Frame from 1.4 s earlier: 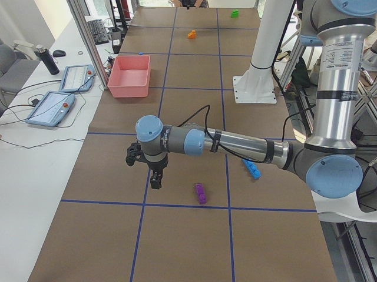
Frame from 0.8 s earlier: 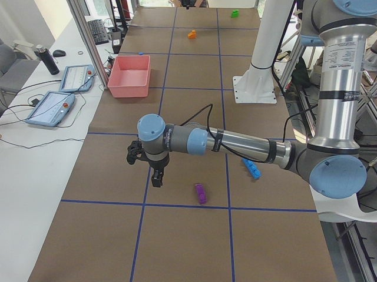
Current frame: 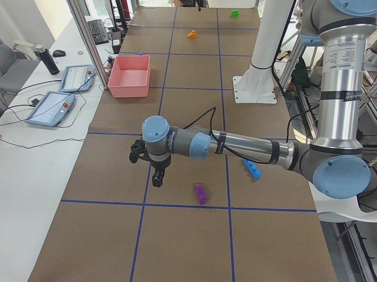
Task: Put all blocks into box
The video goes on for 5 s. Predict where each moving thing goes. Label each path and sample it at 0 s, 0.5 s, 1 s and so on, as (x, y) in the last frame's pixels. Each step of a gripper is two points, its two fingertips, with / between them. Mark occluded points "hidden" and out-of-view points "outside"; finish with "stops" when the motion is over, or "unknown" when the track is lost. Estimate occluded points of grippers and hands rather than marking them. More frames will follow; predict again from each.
green block: (234, 14) (234, 14) (234, 14) (230, 12) (216, 9) (201, 5) (184, 13) (165, 31) (147, 49) (138, 60) (137, 64)
robot's left gripper: (160, 184)/(166, 165) (160, 178)/(167, 160) (159, 175)/(166, 157) (158, 173)/(166, 156) (168, 148)/(175, 134) (200, 130)/(209, 118) (220, 142)/(232, 134) (229, 156)/(243, 148) (235, 161)/(248, 153) (237, 164)/(250, 156) (239, 168)/(253, 160)
robot's right gripper: (199, 12)/(194, 8) (222, 14)/(216, 9) (234, 15)/(229, 12) (238, 17)/(235, 15) (227, 14)/(225, 12) (204, 7)/(203, 6) (177, 17)/(177, 16) (154, 36)/(155, 35) (142, 52)/(144, 50) (137, 64)/(139, 62) (136, 67)/(140, 63)

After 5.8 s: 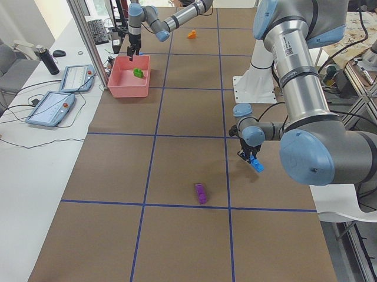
long blue block: (254, 162) (222, 133) (190, 104) (169, 87) (149, 72) (138, 70) (135, 76) stops
orange block: (192, 35) (192, 35) (192, 35) (192, 35) (192, 35) (188, 35) (179, 35) (168, 37) (152, 47) (137, 56) hidden
robot's left gripper: (248, 159)/(252, 156) (220, 134)/(225, 131) (185, 102)/(189, 99) (160, 84)/(163, 81) (148, 74)/(150, 70) (131, 68)/(133, 65) (125, 68)/(126, 64) (126, 69)/(130, 60) (132, 91)/(141, 84) (148, 142)/(163, 136) (176, 182)/(192, 175)
robot's right gripper: (132, 60)/(138, 55) (145, 50)/(149, 46) (162, 41)/(163, 36) (180, 38)/(179, 34) (193, 38)/(191, 34) (195, 38)/(194, 35) (189, 38)/(189, 36) (167, 38)/(167, 36) (141, 49)/(143, 47) (136, 61)/(138, 59) (136, 65)/(139, 60)

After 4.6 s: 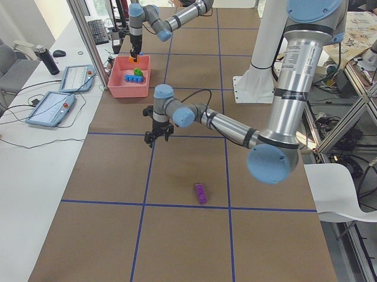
purple block: (200, 193) (200, 193) (201, 193) (204, 194) (207, 195) (208, 195) (209, 192) (195, 168) (165, 128) (134, 87) (127, 75)
robot's left gripper: (155, 154)/(170, 148) (180, 187)/(195, 180) (188, 200)/(204, 193) (193, 199)/(209, 190) (194, 199)/(209, 190) (195, 200)/(210, 192) (201, 199)/(210, 193) (192, 174)/(197, 169) (151, 120)/(156, 115) (128, 85)/(132, 80) (119, 78)/(123, 73)
robot's right gripper: (136, 63)/(138, 60) (135, 65)/(139, 60) (135, 64)/(139, 58) (134, 63)/(139, 58) (134, 63)/(139, 58) (134, 63)/(139, 57) (132, 60)/(137, 54) (129, 52)/(134, 47) (134, 46)/(138, 40) (138, 50)/(142, 44) (139, 57)/(142, 50)

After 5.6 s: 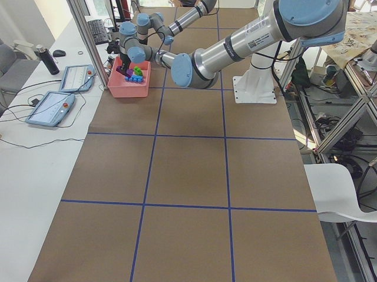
purple block: (128, 72) (127, 80) stops
robot's left gripper: (124, 75)/(127, 71) (124, 73)/(129, 63) (124, 87)/(130, 75) (117, 113)/(125, 101) (110, 143)/(122, 131) (118, 174)/(132, 160) (131, 191)/(142, 172) (137, 188)/(144, 167) (158, 205)/(163, 184) stops
robot's right gripper: (141, 61)/(144, 54) (141, 59)/(142, 56) (127, 47)/(129, 45) (129, 60)/(131, 58) (126, 52)/(132, 47) (147, 30)/(150, 25) (168, 13)/(169, 8) (181, 7)/(182, 2) (183, 6)/(184, 1) (183, 7)/(184, 2) (185, 8)/(186, 4)

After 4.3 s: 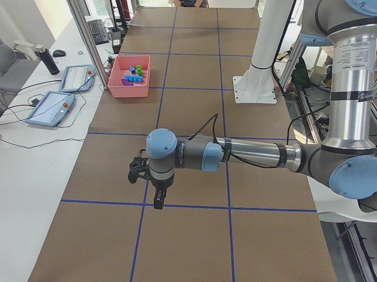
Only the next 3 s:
robot's left gripper: (160, 205)/(165, 183) (161, 203)/(166, 182) (156, 203)/(162, 182) (154, 202)/(161, 181) (153, 202)/(161, 181) (153, 201)/(160, 181) (151, 198)/(158, 177)

